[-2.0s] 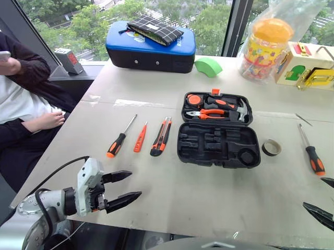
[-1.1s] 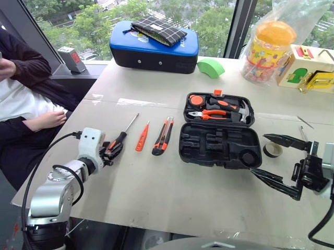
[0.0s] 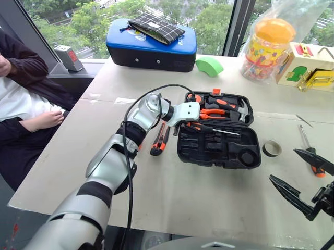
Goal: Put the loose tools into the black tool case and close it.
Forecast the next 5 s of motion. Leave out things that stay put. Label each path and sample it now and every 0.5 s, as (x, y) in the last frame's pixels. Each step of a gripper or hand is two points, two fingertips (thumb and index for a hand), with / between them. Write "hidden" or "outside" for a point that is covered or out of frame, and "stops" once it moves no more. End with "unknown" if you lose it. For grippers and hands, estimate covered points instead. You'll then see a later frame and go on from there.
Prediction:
small grey box with red label: (69, 59) (70, 59) (72, 58) (72, 58) (70, 59) (72, 59) (72, 59) (70, 59) (73, 62) stops
smartphone: hidden (1, 54) (1, 53) (1, 53) (1, 53) (1, 54) (2, 54) (3, 58) (3, 62) (3, 61) (3, 58)
left gripper: (201, 125)/(199, 130) (199, 124)/(195, 130) (200, 123)/(197, 131) (201, 127)/(196, 133) (201, 123)/(200, 129) (203, 122)/(203, 127) (204, 123)/(203, 129) (214, 107)/(213, 116) (211, 122)/(210, 126) (214, 127)/(214, 135) (220, 130)/(222, 146)
right gripper: (293, 149)/(269, 177) (293, 152)/(267, 177) (291, 148)/(265, 174) (290, 153)/(265, 178) (293, 156)/(266, 180) (293, 156)/(265, 180) (293, 156)/(265, 180) (293, 157)/(265, 181) (289, 155)/(263, 180) (296, 155)/(273, 175) (307, 155)/(292, 167)
hand of seated person on the left: (61, 111)/(64, 117) (62, 111)/(65, 117) (64, 110)/(66, 116) (64, 110)/(66, 116) (62, 111)/(65, 117) (63, 111)/(66, 117) (64, 111)/(66, 116) (63, 111)/(65, 117) (65, 113)/(67, 118) stops

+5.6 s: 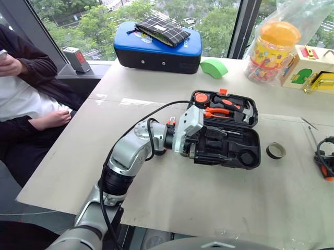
black and orange screwdriver: (322, 158) (275, 144) (237, 134) (234, 137) (232, 137) (230, 137) (231, 137) (233, 137) (234, 138) (235, 139) (232, 137)
orange voltage tester: hidden hidden (147, 136) (146, 136) (144, 136) (144, 136) (145, 134) (152, 122) (198, 140) (202, 135) (210, 139)
left gripper: (228, 133)/(231, 159) (194, 138)/(199, 161) (168, 141)/(176, 161) (168, 137)/(177, 158) (160, 135)/(172, 152) (139, 130)/(156, 137) (136, 141)/(154, 137) (147, 126)/(155, 127) (190, 137)/(190, 143) (195, 131)/(194, 136) (201, 134)/(200, 140)
right gripper: (321, 155)/(315, 158) (272, 141)/(269, 145) (235, 131)/(234, 137) (234, 129)/(233, 134) (227, 124)/(226, 131) (217, 130)/(216, 146) (223, 134)/(218, 167) (234, 135)/(228, 170) (266, 141)/(249, 171) (277, 146)/(256, 175) (278, 146)/(257, 174)
hand of seated person on the left: (68, 111)/(70, 116) (69, 109)/(72, 114) (70, 108)/(72, 113) (68, 109)/(70, 114) (65, 111)/(67, 116) (64, 111)/(67, 116) (65, 110)/(67, 116) (68, 108)/(71, 114) (34, 96)/(40, 105) outside outside
hand of seated person on the right: (5, 56)/(0, 62) (5, 53)/(0, 60) (6, 52)/(0, 58) (5, 53)/(0, 59) (3, 54)/(0, 60) (3, 54)/(0, 60) (3, 54)/(0, 60) (6, 52)/(1, 58) (3, 48)/(4, 57) (3, 49)/(4, 60) (1, 53)/(1, 64)

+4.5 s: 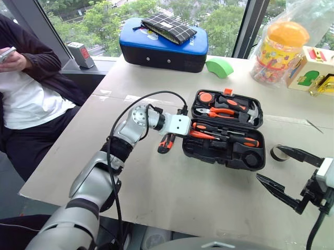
black and orange screwdriver: (210, 128) (206, 128) stops
black and orange screwdriver: (235, 139) (232, 137) stops
orange voltage tester: (202, 135) (210, 139) (207, 137) (203, 137) stops
orange and black utility knife: (169, 135) (165, 136) (165, 136) (164, 136) (163, 137) (163, 137) (164, 137) (165, 136) (164, 137) (162, 137) (165, 135)
black tape roll: (280, 153) (276, 150) (276, 150) (275, 150) (274, 150) (273, 150) (273, 150) (275, 151) (274, 150) (272, 149) (275, 151)
black tool case: (225, 131) (221, 130) stops
small grey box with red label: (81, 56) (76, 58) (75, 58) (74, 58) (74, 60) (74, 62) (74, 61) (76, 59) (75, 60) (70, 59) (75, 59)
smartphone: (5, 54) (3, 57) (3, 57) (2, 56) (2, 58) (3, 61) (2, 58) stops
left gripper: (195, 131)/(194, 136) (201, 134)/(200, 140) (200, 130)/(198, 139) (201, 128)/(198, 139) (203, 131)/(203, 135) (202, 129)/(201, 132) (202, 127)/(202, 131) (205, 131)/(204, 135) (203, 130)/(203, 134) (193, 111)/(193, 114) (175, 123)/(180, 127)
right gripper: (277, 146)/(256, 175) (278, 146)/(257, 174) (279, 145)/(257, 173) (279, 144)/(257, 172) (277, 143)/(256, 170) (274, 145)/(253, 172) (271, 144)/(251, 172) (268, 143)/(249, 171) (268, 145)/(249, 172) (269, 145)/(249, 171) (266, 143)/(249, 172)
hand of seated person on the right: (3, 49)/(4, 60) (1, 53)/(1, 64) (1, 53)/(1, 63) (2, 54)/(1, 63) (2, 56)/(1, 65) (2, 58)/(1, 67) (2, 57)/(1, 64) (2, 55)/(2, 64) (2, 56)/(2, 65) (2, 58)/(0, 65) (3, 55)/(2, 64)

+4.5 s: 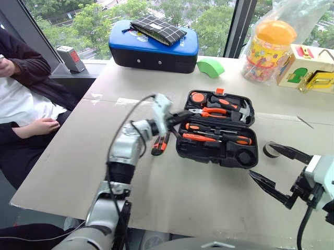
orange and black utility knife: (162, 137) (165, 135) (176, 135) (213, 142) (210, 151) (211, 153) (212, 153) (214, 154) (212, 153) stops
small grey box with red label: (70, 59) (75, 59) (79, 58) (77, 58) (73, 59) (74, 59) (77, 60) (81, 62) (79, 61) (75, 58) (74, 57)
smartphone: (1, 57) (3, 58) (4, 57) (3, 56) (4, 62) (5, 66) (9, 71) (15, 70) (12, 74) (6, 70) (5, 69)
left gripper: (193, 111)/(193, 114) (175, 123)/(180, 127) (168, 134)/(176, 139) (199, 139)/(199, 147) (201, 143)/(200, 152) (208, 135)/(206, 146) (209, 144)/(208, 148) (209, 149)/(208, 152) (208, 144)/(207, 151) (205, 127)/(208, 152) (201, 129)/(205, 155)
right gripper: (269, 145)/(249, 171) (266, 143)/(249, 172) (268, 142)/(251, 172) (282, 145)/(264, 173) (285, 151)/(265, 178) (286, 151)/(265, 177) (285, 149)/(264, 175) (283, 149)/(263, 174) (283, 143)/(264, 164) (277, 146)/(266, 152) (276, 147)/(270, 153)
hand of seated person on the left: (52, 119)/(58, 123) (56, 117)/(62, 121) (60, 114)/(66, 118) (63, 109)/(69, 114) (59, 111)/(68, 116) (60, 111)/(68, 116) (63, 111)/(71, 116) (66, 111)/(75, 117) (65, 111)/(73, 117) (62, 110)/(69, 116) (60, 110)/(69, 116)
hand of seated person on the right: (2, 58)/(0, 65) (3, 55)/(2, 64) (3, 53)/(3, 63) (2, 52)/(2, 62) (2, 54)/(2, 69) (3, 57)/(2, 71) (8, 61)/(4, 76) (15, 60)/(9, 76) (7, 62)/(6, 81) (1, 59)/(2, 76) (1, 61)/(1, 75)

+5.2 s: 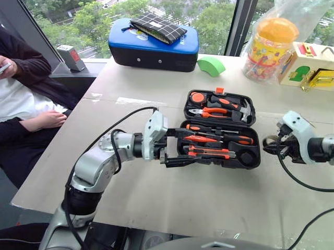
orange voltage tester: (201, 139) (203, 138) (204, 138) (204, 138) (204, 137) (200, 135) (197, 133) hidden hidden hidden hidden
orange and black utility knife: (209, 152) (211, 152) (212, 152) (212, 152) (212, 152) (207, 149) (203, 146) hidden hidden hidden hidden
black tape roll: (272, 144) (259, 152) (250, 157) (250, 157) (250, 157) (245, 155) (241, 153) hidden hidden hidden hidden
black tool case: (219, 130) (221, 130) (222, 130) (222, 129) (222, 129) (219, 126) (216, 129) (212, 139) (213, 132) stops
left gripper: (195, 133)/(201, 159) (191, 144)/(193, 173) (189, 141)/(189, 166) (191, 122)/(191, 136) (194, 103)/(193, 106) (186, 102)/(185, 106) (168, 110)/(169, 115) (166, 132)/(168, 134) (190, 126)/(190, 129) (191, 130)/(191, 133) (192, 133)/(191, 136)
right gripper: (269, 144)/(263, 149) (256, 153)/(250, 159) (250, 150)/(246, 155) (253, 129)/(251, 134) (255, 108)/(255, 112) (259, 110)/(257, 114) (265, 133)/(262, 138) (248, 178)/(247, 181) (253, 136)/(252, 140) (228, 148)/(227, 151) (208, 158)/(207, 160)

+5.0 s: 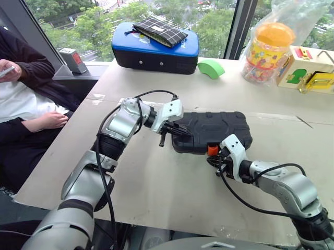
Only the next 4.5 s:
small grey box with red label: (73, 61) (74, 61) (75, 61) (75, 62) (74, 62) (74, 62) (76, 60) (64, 62) hidden hidden
smartphone: (5, 72) (5, 72) (5, 72) (6, 73) (6, 74) (6, 74) (6, 75) (19, 81) (35, 81) (42, 81)
right gripper: (208, 158)/(207, 160) (212, 148)/(212, 151) (213, 144)/(212, 147) (210, 147)/(210, 149) (210, 149)/(210, 151) (211, 154)/(211, 157) (214, 159)/(213, 161) (212, 158)/(212, 160) (212, 143)/(212, 146) (213, 137)/(212, 140)
hand of seated person on the left: (59, 113)/(68, 118) (60, 112)/(69, 118) (60, 112)/(69, 118) (60, 113)/(69, 118) (60, 113)/(68, 118) (60, 113)/(69, 118) (61, 112)/(70, 118) (59, 129)/(62, 133) outside outside
hand of seated person on the right: (1, 67)/(2, 79) (2, 67)/(2, 78) (2, 67)/(2, 79) (3, 68)/(2, 80) (3, 69)/(2, 81) (3, 69)/(2, 81) (3, 70)/(2, 82) (13, 73)/(13, 87) (26, 75)/(29, 87) (30, 76)/(35, 87)
hand with wristwatch: outside outside outside outside outside outside (66, 53)/(76, 46) (56, 58)/(65, 48) outside outside

